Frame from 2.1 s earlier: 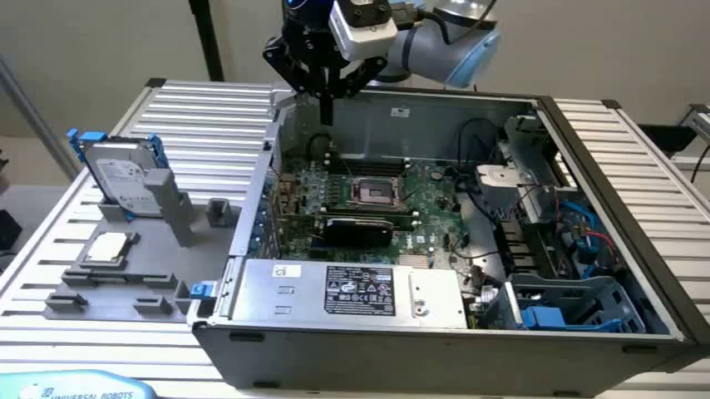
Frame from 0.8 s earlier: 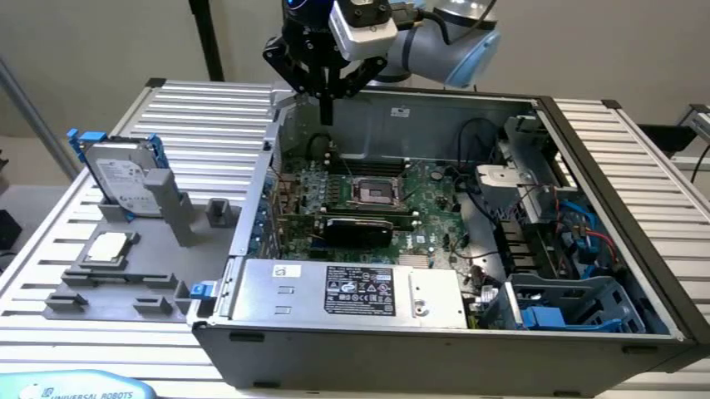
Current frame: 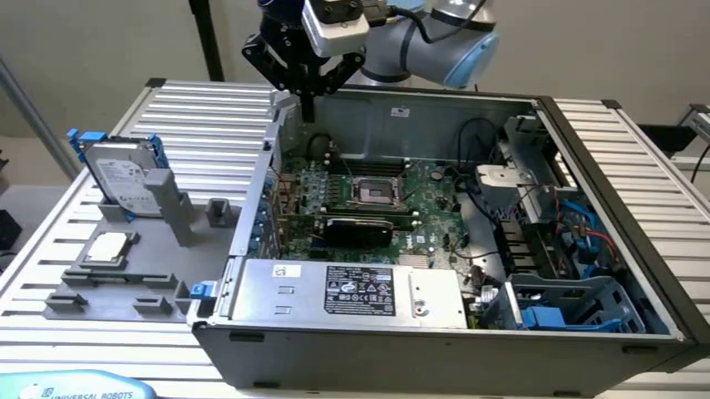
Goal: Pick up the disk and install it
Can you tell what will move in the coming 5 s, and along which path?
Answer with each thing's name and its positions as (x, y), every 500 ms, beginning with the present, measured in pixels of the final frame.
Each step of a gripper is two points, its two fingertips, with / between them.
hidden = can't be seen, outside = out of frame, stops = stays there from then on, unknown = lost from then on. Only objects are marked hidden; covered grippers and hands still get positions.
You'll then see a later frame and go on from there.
black robot gripper: (306, 122)/(312, 122) (289, 119)/(294, 119) (271, 116)/(277, 116) (253, 114)/(259, 114) (235, 111)/(241, 111) (217, 108)/(223, 108) (200, 105)/(205, 105) (178, 103)/(184, 103) (161, 101)/(167, 101) (145, 103)/(151, 103) (129, 104)/(134, 104)

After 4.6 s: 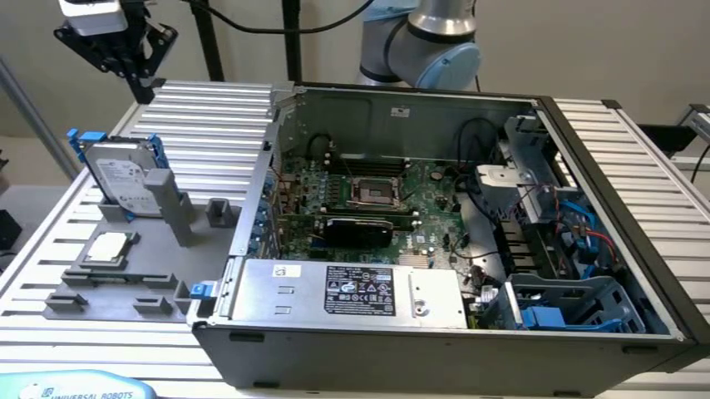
black robot gripper: (142, 103)/(148, 103) (125, 105)/(131, 105) (109, 106)/(114, 106) (92, 107)/(98, 107) (87, 108)/(92, 108) (81, 108)/(87, 108) stops

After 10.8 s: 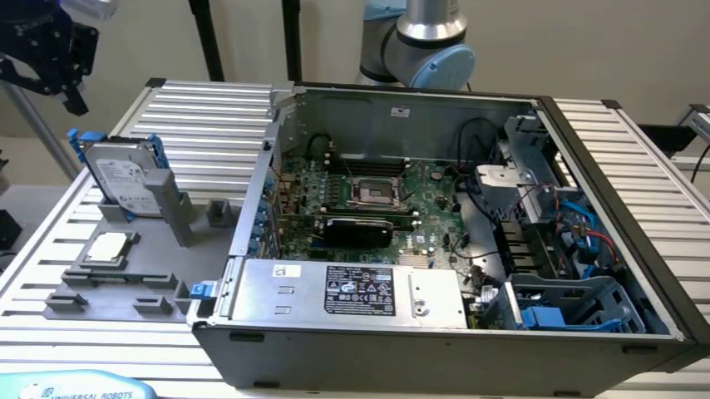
black robot gripper: (79, 114)/(83, 113) (79, 115)/(83, 113) (79, 115)/(83, 113) (79, 115)/(83, 113) (79, 116)/(83, 114) (80, 118)/(83, 115) (80, 119)/(84, 115) (78, 122)/(85, 114) (77, 124)/(87, 112) (76, 127)/(88, 111) (73, 131)/(91, 109)

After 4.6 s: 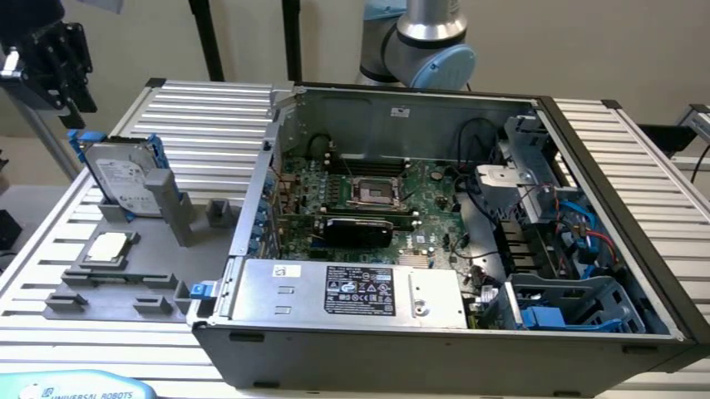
black robot gripper: (75, 127)/(89, 111) (74, 132)/(91, 109) (77, 136)/(94, 113) (80, 141)/(97, 118) (83, 146)/(100, 123) (85, 150)/(102, 126) (88, 153)/(104, 131) (89, 157)/(106, 134) (92, 161)/(109, 138) (94, 165)/(112, 143) (95, 166)/(112, 144)

